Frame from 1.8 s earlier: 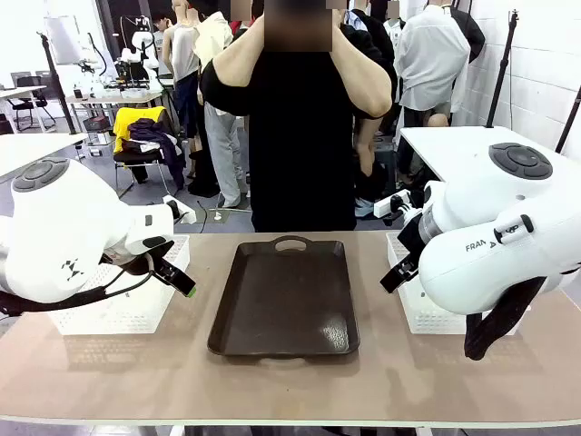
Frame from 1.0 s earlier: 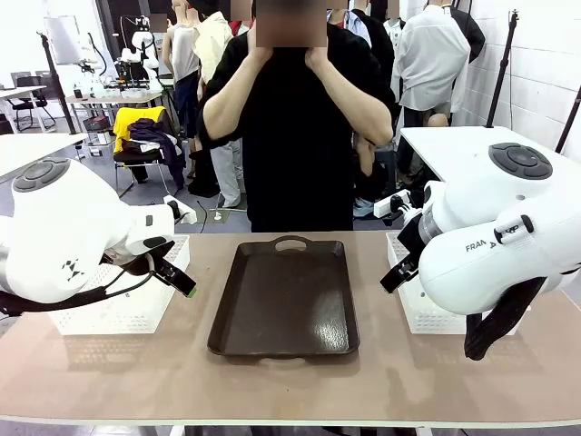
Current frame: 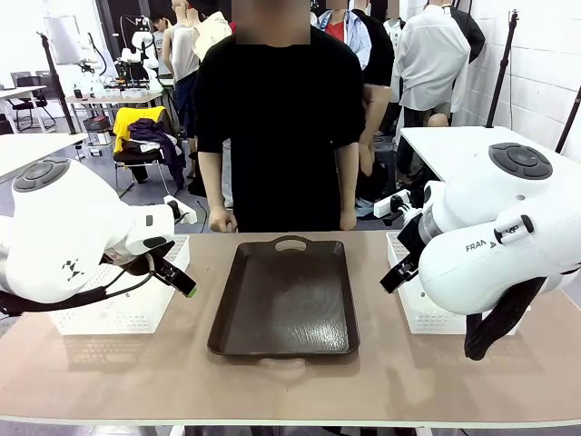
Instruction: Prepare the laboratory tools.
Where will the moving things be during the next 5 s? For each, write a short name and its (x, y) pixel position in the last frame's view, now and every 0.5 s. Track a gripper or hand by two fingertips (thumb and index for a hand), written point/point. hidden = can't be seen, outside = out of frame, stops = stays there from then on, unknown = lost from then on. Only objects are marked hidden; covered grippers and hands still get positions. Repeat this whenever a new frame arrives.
hand on the left: (235, 224)/(230, 232) outside outside outside outside outside outside (249, 234)/(243, 245) (247, 235)/(242, 246) (246, 236)/(240, 248) (251, 235)/(246, 246)
hand on the right: (341, 226)/(345, 233) outside outside outside outside outside outside (365, 230)/(371, 242) (379, 217)/(391, 236) (394, 204)/(411, 229) (393, 197)/(415, 226)
robot's left gripper: (191, 293)/(163, 275) (187, 276)/(157, 261) (143, 230)/(122, 228) (93, 216)/(96, 237) (96, 232)/(97, 261) (87, 223)/(92, 255) (93, 220)/(99, 252) stops
robot's right gripper: (416, 268)/(385, 289) (423, 255)/(391, 275) (465, 229)/(432, 235) (489, 232)/(475, 215) (475, 247)/(470, 221) (476, 256)/(474, 226) stops

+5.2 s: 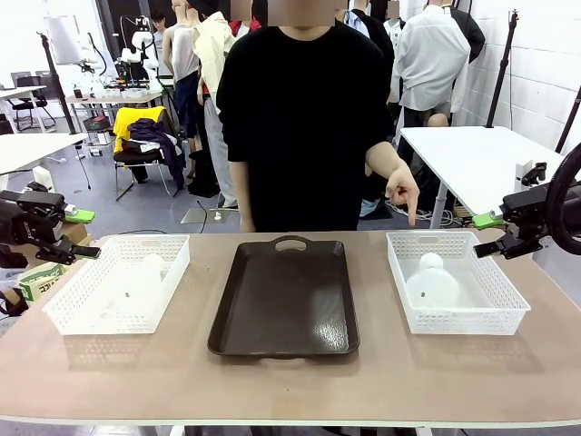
hand on the right: (389, 196)/(411, 225) (387, 193)/(410, 222) (388, 192)/(411, 221) (390, 192)/(412, 221) (390, 192)/(411, 221) (390, 192)/(411, 222) (389, 193)/(409, 222) (387, 193)/(408, 221) (379, 204)/(395, 227) (370, 219)/(380, 236) (362, 231)/(368, 243)
robot's right gripper: (475, 254)/(474, 225) (482, 239)/(470, 213) (472, 229)/(435, 214) (470, 245)/(428, 237) (466, 244)/(424, 235) (472, 243)/(429, 235) (465, 253)/(423, 245) (451, 258)/(412, 250) (445, 268)/(407, 260) (449, 272)/(411, 264) (447, 276)/(412, 268)

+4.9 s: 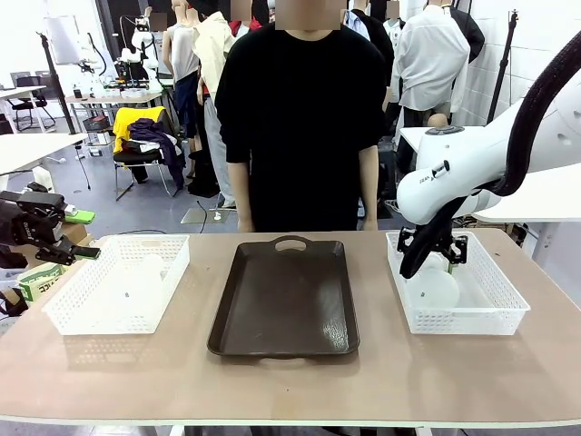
translucent white conical flask: (432, 283) (432, 283) (432, 283) (432, 283) (432, 283) (432, 283) (441, 278) (454, 266) (464, 248) (452, 241) (426, 239)
hand on the left: (254, 233)/(249, 245) (255, 233)/(250, 245) (255, 233)/(250, 245) (255, 233)/(250, 245) (254, 233)/(249, 245) (251, 233)/(245, 245) (245, 233)/(238, 245) (247, 230)/(239, 242) (263, 220)/(252, 235) (271, 216)/(258, 234) (272, 216)/(259, 235)
hand on the right: (362, 231)/(368, 243) (363, 231)/(369, 243) (364, 231)/(369, 243) (363, 231)/(369, 243) (362, 231)/(367, 243) (359, 231)/(364, 243) (352, 231)/(357, 243) (346, 231)/(350, 243) stops
robot's right gripper: (448, 275)/(411, 267) (443, 276)/(420, 271) (444, 276)/(422, 271) (444, 276)/(422, 271) (444, 276)/(422, 271) (444, 276)/(422, 271) (452, 268)/(430, 262) (470, 253)/(445, 245) (473, 228)/(446, 221) (463, 230)/(435, 224) (461, 229)/(434, 223)

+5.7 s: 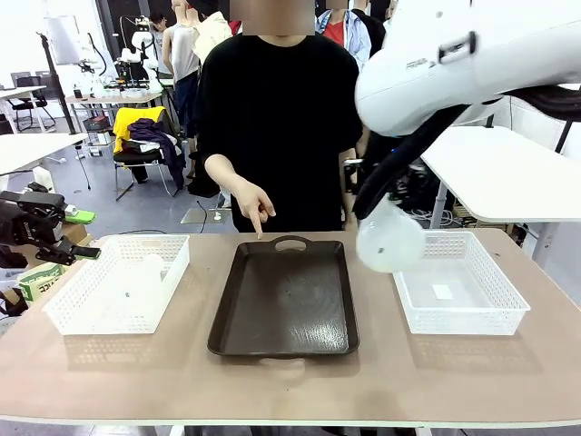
translucent white conical flask: (389, 236) (334, 255) (300, 268) (298, 272) (297, 274) stops
hand on the left: (274, 215)/(261, 238) (256, 208)/(237, 220) (250, 202)/(223, 204) (261, 195)/(224, 191) (263, 193)/(223, 186) (265, 201)/(223, 187) (260, 211)/(222, 198) (251, 217)/(218, 219) (248, 228)/(229, 233) (254, 218)/(237, 226) (254, 204)/(241, 215)
robot's right gripper: (382, 214)/(355, 210) (319, 225)/(293, 224) (293, 256)/(268, 256) stops

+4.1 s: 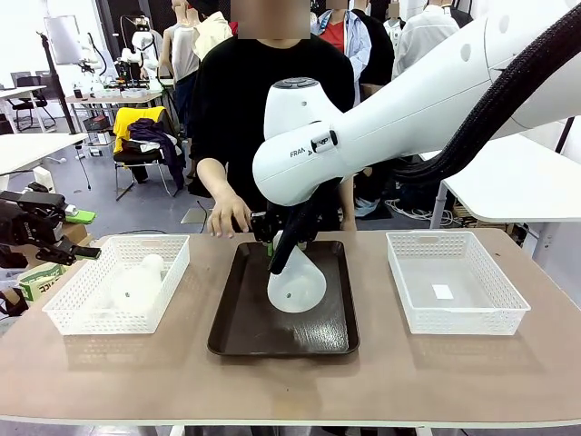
translucent white conical flask: (296, 275) (296, 275) (292, 272) (288, 268) (263, 242) (271, 245) (279, 248) (277, 246) (271, 240) (270, 231) (272, 239)
hand on the left: (247, 230)/(231, 236) (256, 215)/(238, 223) (253, 202)/(242, 213) (248, 190)/(244, 203) (227, 211)/(224, 222) (229, 232)/(222, 243) (234, 233)/(227, 244) (236, 233)/(229, 244) (239, 233)/(231, 244) (244, 233)/(238, 245) (250, 233)/(243, 245)
hand on the right: (340, 231)/(346, 242) (343, 231)/(349, 242) (344, 231)/(349, 242) (343, 231)/(349, 242) (344, 231)/(350, 242) (340, 231)/(345, 242) (340, 231)/(346, 242) (341, 231)/(347, 242) (341, 231)/(346, 242) (345, 231)/(350, 242) (352, 231)/(357, 242)
robot's right gripper: (294, 254)/(270, 253) (294, 254)/(270, 253) (294, 254)/(270, 253) (276, 246)/(252, 246) (235, 215)/(215, 213) (239, 216)/(227, 215) (242, 220)/(233, 223) (243, 219)/(234, 221) (236, 209)/(232, 218) (246, 194)/(244, 204) (258, 205)/(255, 214)

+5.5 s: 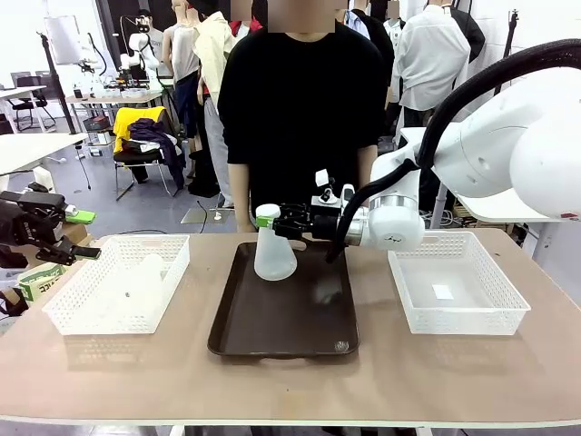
robot's right gripper: (259, 212)/(255, 221) (260, 213)/(255, 223) (268, 211)/(261, 225) (270, 213)/(263, 227) (270, 212)/(263, 226) (270, 212)/(263, 226) (277, 206)/(271, 219) (323, 186)/(314, 201) (393, 183)/(376, 206) (443, 212)/(419, 228) (450, 215)/(425, 228)

